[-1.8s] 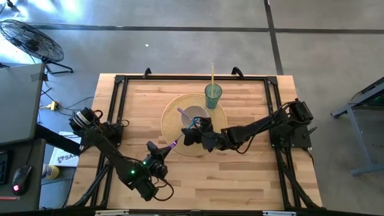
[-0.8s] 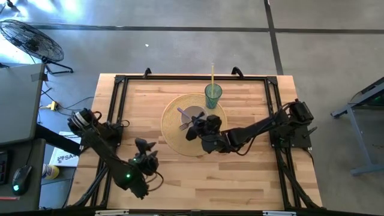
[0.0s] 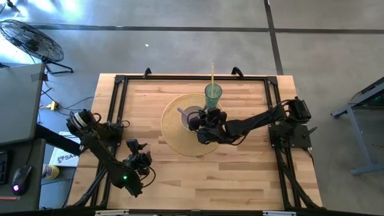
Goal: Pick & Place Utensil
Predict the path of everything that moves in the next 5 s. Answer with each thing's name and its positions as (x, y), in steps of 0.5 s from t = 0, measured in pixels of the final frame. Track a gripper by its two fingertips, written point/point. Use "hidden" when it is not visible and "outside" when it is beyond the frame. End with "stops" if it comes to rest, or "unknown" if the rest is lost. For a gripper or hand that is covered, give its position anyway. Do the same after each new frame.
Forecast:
iridescent metal fork: hidden hidden hidden hidden (223, 108) (224, 113) (214, 115) (207, 116) stops
robot's right gripper: (200, 110)/(200, 110) (201, 110)/(201, 110) (203, 109)/(203, 109) (208, 108)/(208, 108) (220, 103)/(220, 103) (224, 109)/(224, 109) (211, 112)/(211, 112) stops

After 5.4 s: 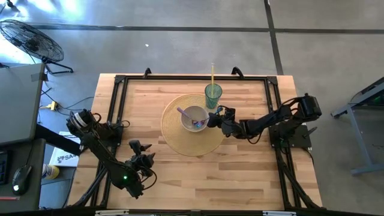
robot's left gripper: (152, 145)/(155, 152) (152, 145)/(155, 152) (152, 145)/(155, 152) (151, 145)/(154, 152) (153, 151)/(156, 158) (173, 177)/(173, 177) (184, 161)/(184, 161) (172, 138)/(172, 138) (161, 126)/(161, 126) (161, 128)/(161, 128) (157, 129)/(157, 129)
robot's right gripper: (209, 113)/(210, 113) (208, 113)/(209, 113) (208, 113)/(211, 113) (207, 114)/(211, 114) (210, 129)/(213, 126) (215, 151)/(215, 147) (214, 151)/(215, 146) (216, 153)/(216, 148) (230, 147)/(229, 142) (248, 143)/(245, 137) (253, 134)/(250, 129)

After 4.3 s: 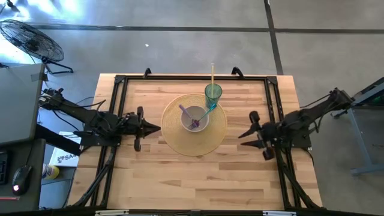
robot's left gripper: (161, 128)/(161, 128) (161, 128)/(161, 128) (154, 131)/(154, 131) (153, 140)/(153, 140) (154, 125)/(154, 125) (150, 118)/(150, 118) (150, 122)/(150, 122) (152, 127)/(152, 127) stops
robot's right gripper: (240, 144)/(238, 139) (248, 136)/(245, 131) stops

